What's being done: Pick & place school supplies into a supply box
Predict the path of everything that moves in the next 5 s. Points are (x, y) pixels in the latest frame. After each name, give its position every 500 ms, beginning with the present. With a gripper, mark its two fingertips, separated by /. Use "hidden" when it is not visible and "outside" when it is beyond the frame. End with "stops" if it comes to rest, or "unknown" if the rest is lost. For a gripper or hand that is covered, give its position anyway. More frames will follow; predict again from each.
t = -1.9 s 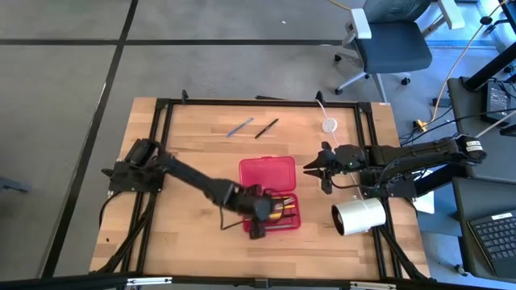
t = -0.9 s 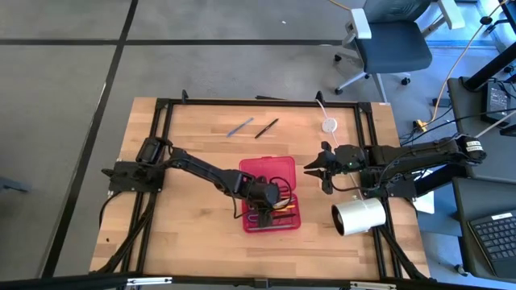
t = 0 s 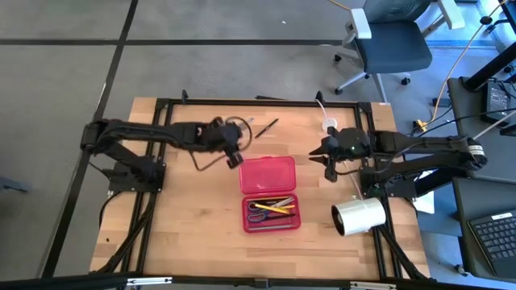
blue pen: (239, 127) (239, 127) (239, 127) (239, 127) (240, 127) (238, 126) (240, 124) (254, 161) (260, 186) (263, 202) (265, 218)
robot's left gripper: (239, 140)/(241, 144) (230, 119)/(233, 121) (232, 127)/(237, 133) (232, 129)/(237, 135) (230, 135)/(234, 138) (230, 136)/(231, 136) (232, 131)/(232, 132) (255, 164)/(255, 164) (260, 208)/(260, 209) (257, 216)/(258, 217) (259, 214)/(259, 216)
robot's right gripper: (309, 159)/(310, 155) (310, 152)/(311, 148) stops

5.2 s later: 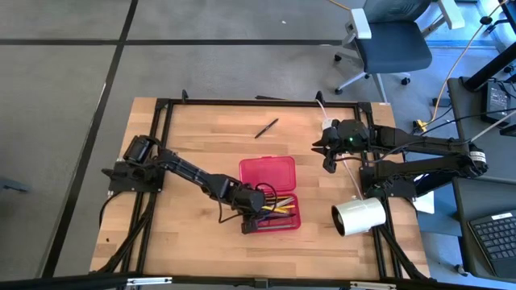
robot's left gripper: (258, 214)/(259, 216) (259, 214)/(259, 220) (248, 181)/(249, 187) (248, 162)/(249, 169) (248, 162)/(249, 169) (239, 153)/(241, 159) (228, 140)/(230, 145) (222, 145)/(224, 149) stops
robot's right gripper: (312, 149)/(313, 146) (312, 149)/(313, 145) (309, 147)/(309, 143) (309, 147)/(310, 143) (309, 149)/(310, 142) (306, 138)/(309, 128) (285, 128)/(287, 119) (268, 136)/(267, 128) (260, 140)/(259, 133) (266, 138)/(265, 131) (271, 131)/(269, 124)

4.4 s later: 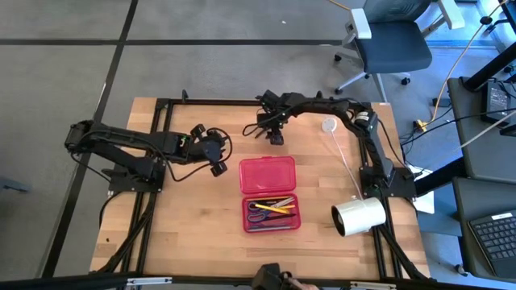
black pen: (267, 128) (267, 128) (266, 128) (267, 129) (268, 128) (270, 128) (274, 132) (274, 165) (273, 198) (274, 207) (275, 209)
robot's left gripper: (222, 145)/(224, 150) (222, 145)/(224, 150) (222, 145)/(225, 150) (222, 145)/(225, 150) (222, 145)/(224, 150) (222, 147)/(225, 151) (222, 147)/(225, 151) (223, 150)/(225, 154) (228, 154)/(230, 158) stops
robot's right gripper: (266, 139)/(265, 132) (270, 133)/(268, 125) (272, 132)/(271, 124) (273, 130)/(273, 127) (275, 130)/(275, 129) (277, 129)/(277, 128) (278, 130)/(278, 128) (281, 165)/(280, 164) (276, 206)/(275, 204) (277, 209)/(276, 207) (280, 205)/(280, 203)

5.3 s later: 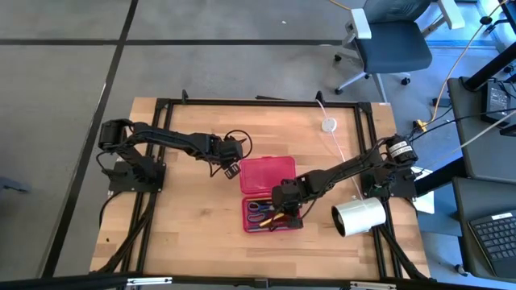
robot's left gripper: (228, 156)/(230, 160) (231, 157)/(233, 160) (231, 157)/(234, 160) (238, 159)/(240, 162) (240, 160)/(242, 164) (240, 160)/(242, 164) (240, 160)/(242, 164) (240, 160)/(242, 164) (242, 159)/(243, 163) (245, 162)/(246, 166) (254, 163)/(254, 167)
robot's right gripper: (282, 213)/(282, 210) (283, 220)/(282, 218) (282, 223)/(282, 221) (283, 221)/(281, 213) (282, 237)/(279, 228) (279, 250)/(276, 240) (282, 248)/(280, 239) (282, 244)/(280, 234) (283, 242)/(281, 233) stops

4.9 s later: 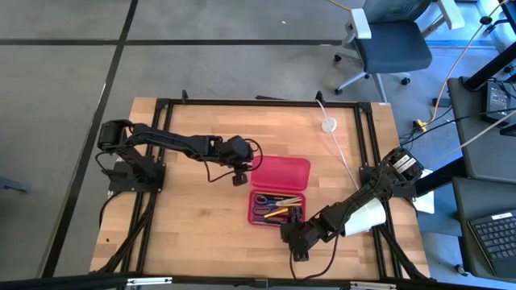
pink supply box: (278, 191) (279, 194) (281, 198) (280, 200) (277, 201) (274, 201) (270, 201) (267, 201) (265, 199) (263, 198) (262, 196)
yellow pencil: (281, 211) (282, 209) (284, 207) (284, 206) (282, 204) (279, 203) (276, 199) (270, 198) (267, 196) (265, 194) (263, 193)
blue pen: (269, 222) (272, 220) (274, 218) (276, 217) (277, 216) (277, 215) (279, 213) (278, 208) (277, 205) (275, 203) (273, 201)
black pen: (277, 218) (278, 216) (280, 214) (281, 212) (281, 210) (280, 209) (278, 206) (275, 202) (273, 199) (271, 197) (270, 195)
robot's left gripper: (251, 163)/(252, 167) (259, 172)/(259, 176) (261, 176)/(261, 180) (262, 181)/(262, 185) (261, 194)/(260, 198) (260, 198)/(259, 203) (259, 204)/(258, 208) (260, 208)/(259, 213) (263, 210)/(262, 214) (262, 207)/(262, 211) (262, 205)/(262, 209)
robot's right gripper: (283, 240)/(283, 231) (285, 239)/(284, 230) (286, 235)/(286, 226) (286, 233)/(286, 224) (285, 232)/(286, 223) (284, 228)/(285, 219) (287, 217)/(290, 209) (284, 209)/(287, 201) (280, 202)/(283, 194) (278, 207)/(281, 198) (283, 205)/(287, 196)

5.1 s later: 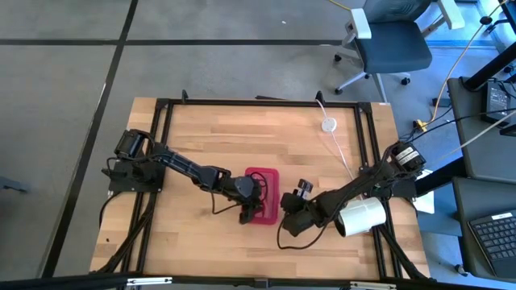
robot's left gripper: (262, 204)/(262, 208) (264, 200)/(264, 204) (265, 197)/(265, 201) (258, 183)/(257, 188) (236, 148)/(236, 152) (215, 148)/(214, 152) (206, 146)/(206, 150) stops
robot's right gripper: (283, 205)/(286, 197) (283, 205)/(287, 196) (286, 207)/(287, 197) (292, 197)/(291, 188) (304, 181)/(303, 172) (312, 176)/(310, 167) (321, 170)/(319, 162) (331, 165)/(329, 157) (334, 164)/(333, 155) (327, 165)/(326, 157) (324, 159)/(324, 151)

